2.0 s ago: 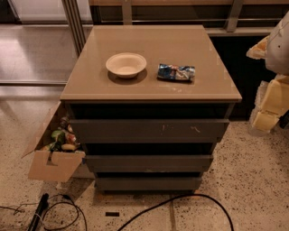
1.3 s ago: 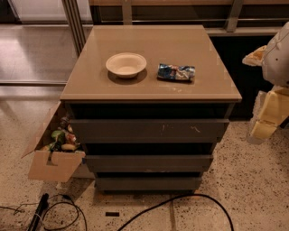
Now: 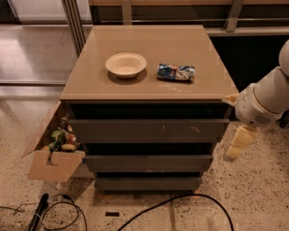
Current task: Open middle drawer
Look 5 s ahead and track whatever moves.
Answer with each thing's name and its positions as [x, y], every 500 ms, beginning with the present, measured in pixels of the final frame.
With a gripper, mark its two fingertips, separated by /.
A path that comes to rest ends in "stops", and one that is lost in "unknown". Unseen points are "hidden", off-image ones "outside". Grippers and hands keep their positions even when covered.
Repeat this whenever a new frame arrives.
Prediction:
robot gripper: [222, 99]/[228, 159] [215, 114]/[220, 172] [213, 138]/[210, 192] [202, 150]/[195, 197] [196, 153]/[187, 197] [193, 151]/[183, 195] [192, 148]/[178, 189] [191, 147]/[175, 187] [185, 146]/[170, 185] [177, 144]/[165, 183] [176, 144]/[164, 182]

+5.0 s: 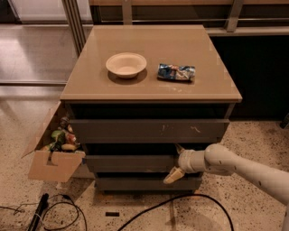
robot gripper: [176, 144]/[164, 182] [175, 145]/[166, 182] [173, 147]/[165, 179] [171, 152]/[165, 172] [168, 157]/[166, 166] [168, 158]/[166, 166] [168, 159]/[167, 166] [170, 156]/[166, 169] [173, 147]/[165, 176] [169, 158]/[166, 167] [169, 163]/[168, 170]

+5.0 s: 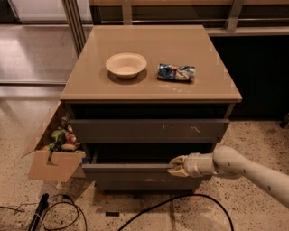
grey drawer: [149, 164] [149, 164] [149, 165] [149, 165] [149, 165] [149, 165] [149, 165] [149, 167] [149, 168] stops
robot gripper: [169, 163]/[168, 170] [170, 164]/[169, 171] [171, 164]/[169, 172] [171, 164]/[169, 172] [174, 159]/[169, 175] [180, 150]/[171, 189] [181, 152]/[172, 195] [178, 159]/[172, 190] [176, 167]/[172, 186] [174, 172]/[173, 183] [175, 174]/[173, 184]

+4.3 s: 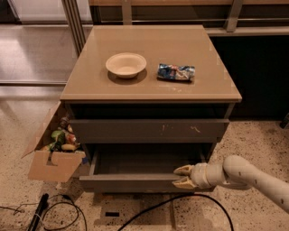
grey drawer: [149, 170] [149, 170] [149, 171] [149, 171] [149, 171] [149, 171] [149, 171] [149, 172] [149, 176] stops
robot gripper: [174, 172]/[173, 183] [174, 174]/[173, 184] [175, 175]/[174, 185] [177, 171]/[174, 191] [184, 160]/[178, 203] [184, 165]/[183, 212] [180, 171]/[179, 211] [179, 177]/[177, 197] [178, 185]/[177, 193] stops

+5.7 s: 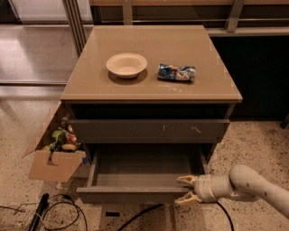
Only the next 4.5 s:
robot gripper: [177, 180]/[175, 202] [182, 173]/[184, 217] [187, 184]/[195, 229] [187, 187]/[188, 226] [185, 192]/[183, 212] [184, 192]/[182, 211] [183, 193]/[182, 209] [183, 193]/[182, 209] [182, 195]/[182, 209] [185, 188]/[191, 226]

